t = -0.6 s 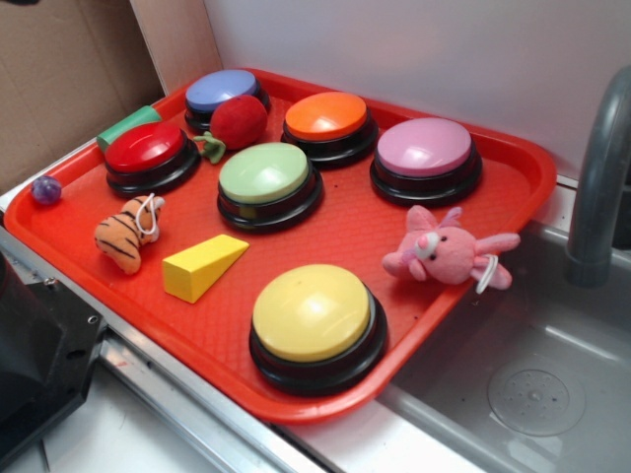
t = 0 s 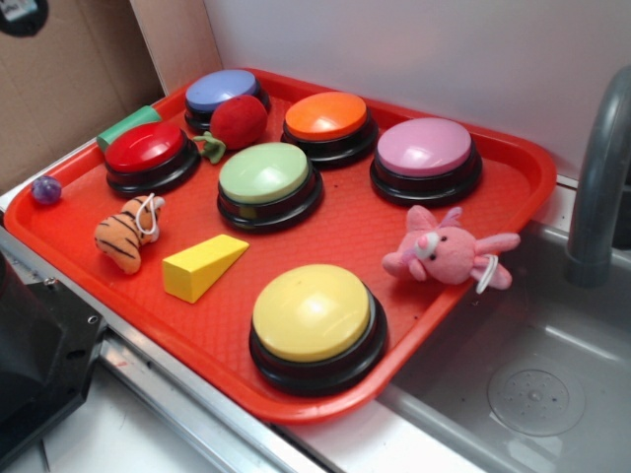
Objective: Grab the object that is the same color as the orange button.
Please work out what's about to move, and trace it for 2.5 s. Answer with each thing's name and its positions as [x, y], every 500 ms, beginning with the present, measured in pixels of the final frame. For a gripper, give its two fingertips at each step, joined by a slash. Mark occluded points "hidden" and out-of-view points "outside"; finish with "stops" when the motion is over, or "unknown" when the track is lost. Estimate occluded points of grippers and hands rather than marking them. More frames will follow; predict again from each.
orange striped plush tiger: [129, 232] [129, 232] [129, 232] [129, 232] [129, 232] [127, 198]
robot's right gripper: outside/[35, 21] [24, 76]/[67, 94] [78, 155]/[122, 175] [108, 210]/[152, 232] [121, 230]/[159, 247] [128, 184]/[161, 199]

